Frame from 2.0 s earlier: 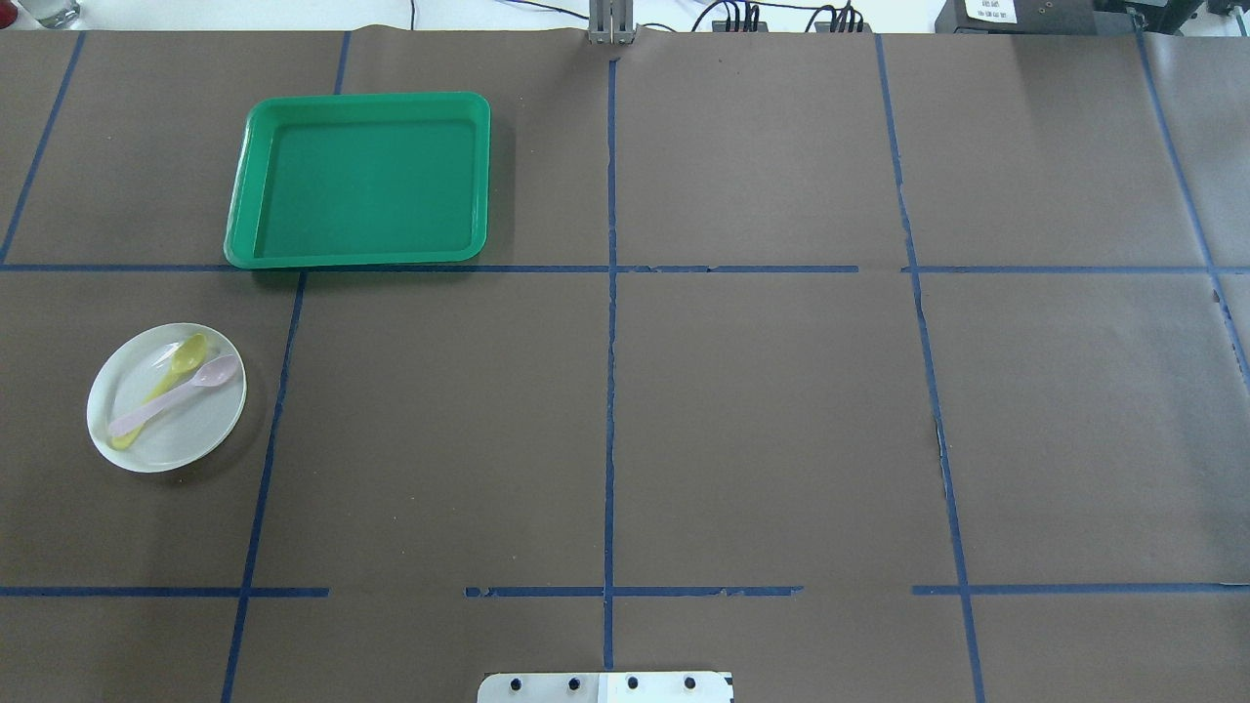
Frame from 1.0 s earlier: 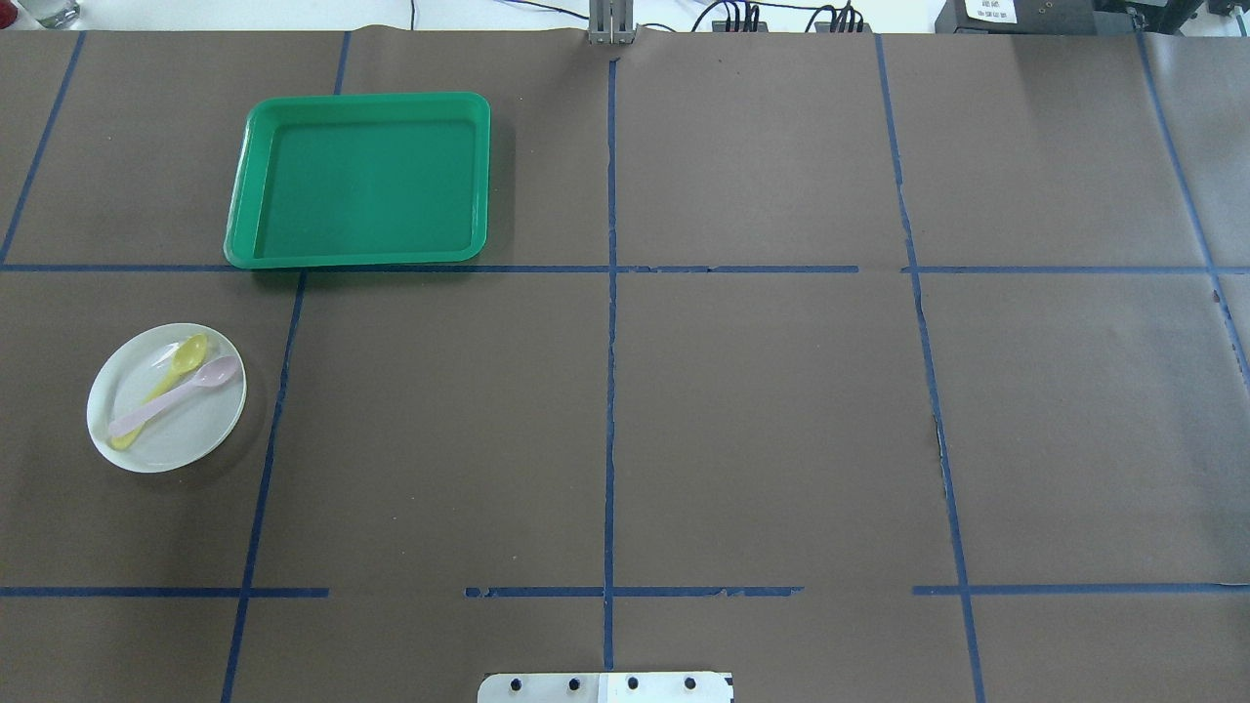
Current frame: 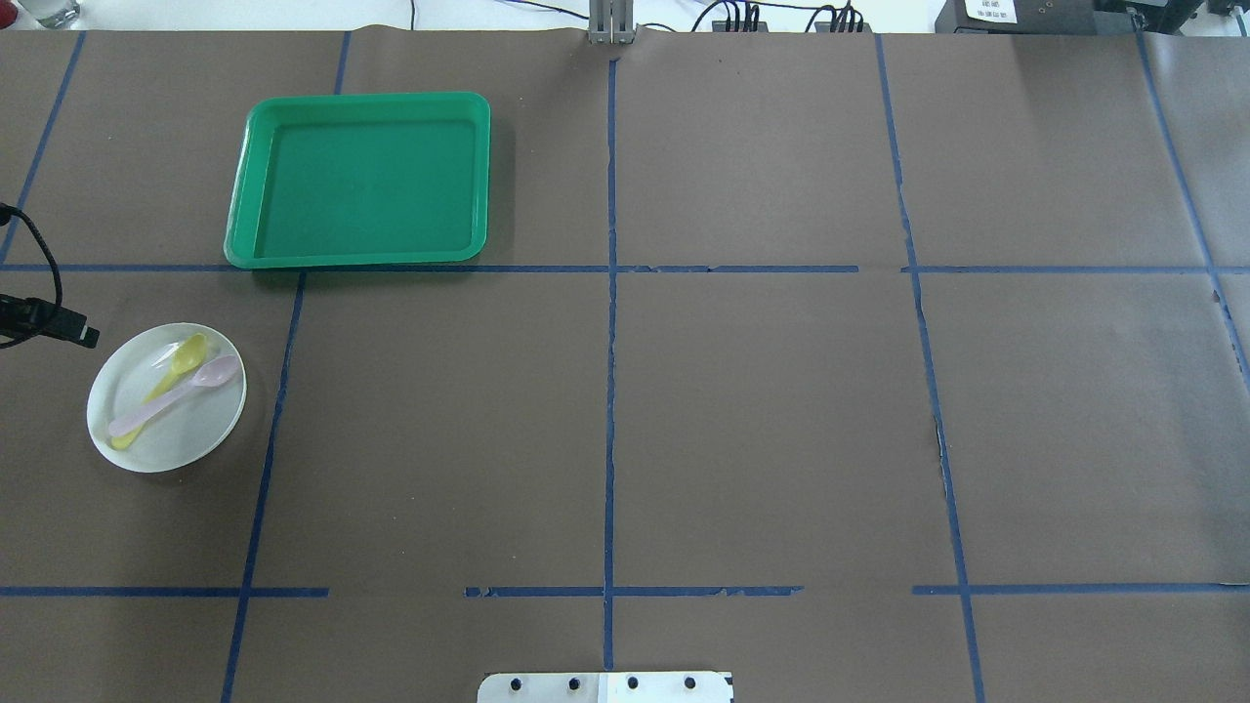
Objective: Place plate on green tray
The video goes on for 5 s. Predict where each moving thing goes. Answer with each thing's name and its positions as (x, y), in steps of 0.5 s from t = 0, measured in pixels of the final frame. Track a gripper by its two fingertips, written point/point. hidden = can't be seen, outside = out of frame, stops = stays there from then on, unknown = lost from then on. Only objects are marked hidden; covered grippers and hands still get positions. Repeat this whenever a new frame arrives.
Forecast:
white plate: (166, 396) (166, 396) (166, 396) (166, 396) (166, 396) (168, 396) (169, 396) (197, 354) (259, 255) (291, 210) (351, 161)
pink spoon: (176, 394) (176, 394) (176, 394) (176, 394) (176, 394) (174, 391) (173, 387) (197, 343) (255, 246) (287, 203) (343, 157)
yellow spoon: (164, 389) (164, 389) (164, 389) (164, 389) (164, 389) (171, 392) (178, 396) (208, 355) (270, 254) (302, 208) (358, 159)
black gripper: (98, 338)/(90, 346) (119, 348)/(110, 356) (141, 357)/(131, 365) (143, 355)/(135, 363) (146, 355)/(139, 363) (134, 365)/(126, 372) (121, 374)/(114, 380) (138, 341)/(132, 347) (195, 252)/(189, 258) (226, 216)/(220, 221) (293, 186)/(288, 190)

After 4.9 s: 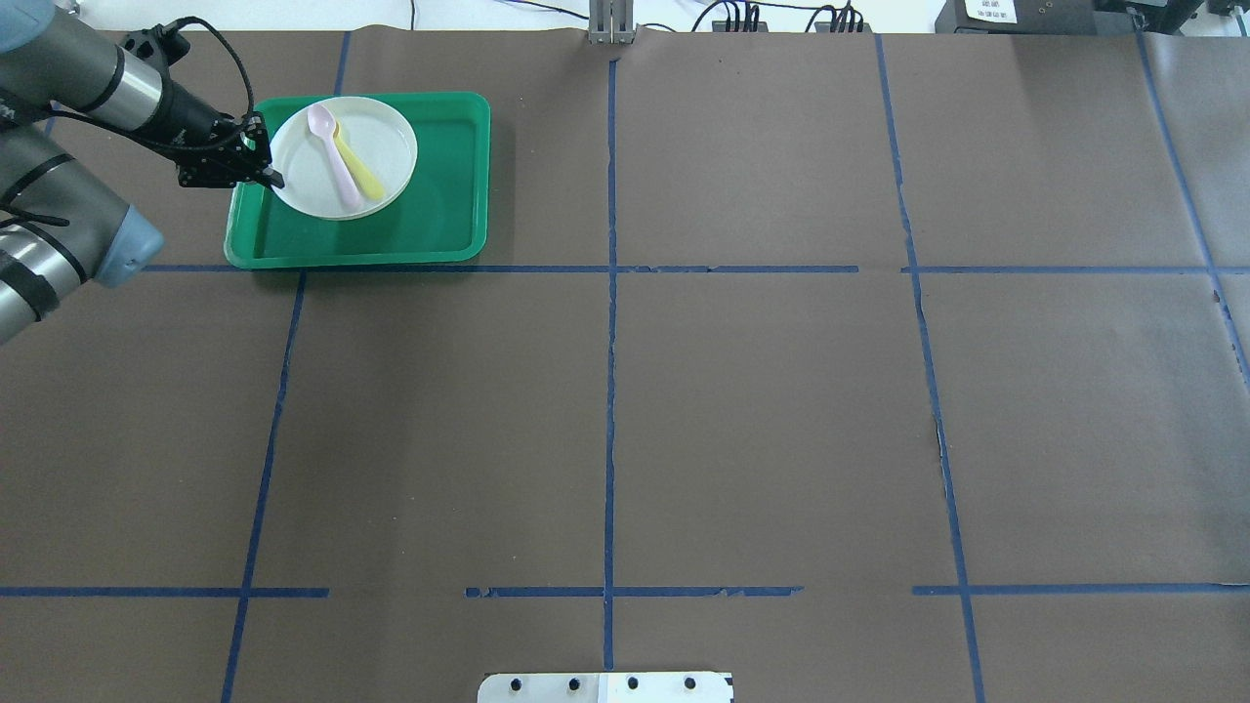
white plate: (342, 158) (374, 167) (382, 177) stops
pink spoon: (334, 154) (365, 165) (372, 175) stops
yellow spoon: (350, 156) (380, 166) (389, 175) stops
black gripper: (283, 182)/(277, 186) (319, 195)/(313, 201) (323, 199)/(317, 206) (302, 171)/(266, 197) (264, 143)/(206, 172) (166, 111)/(94, 116) (59, 129)/(0, 133) outside outside outside outside

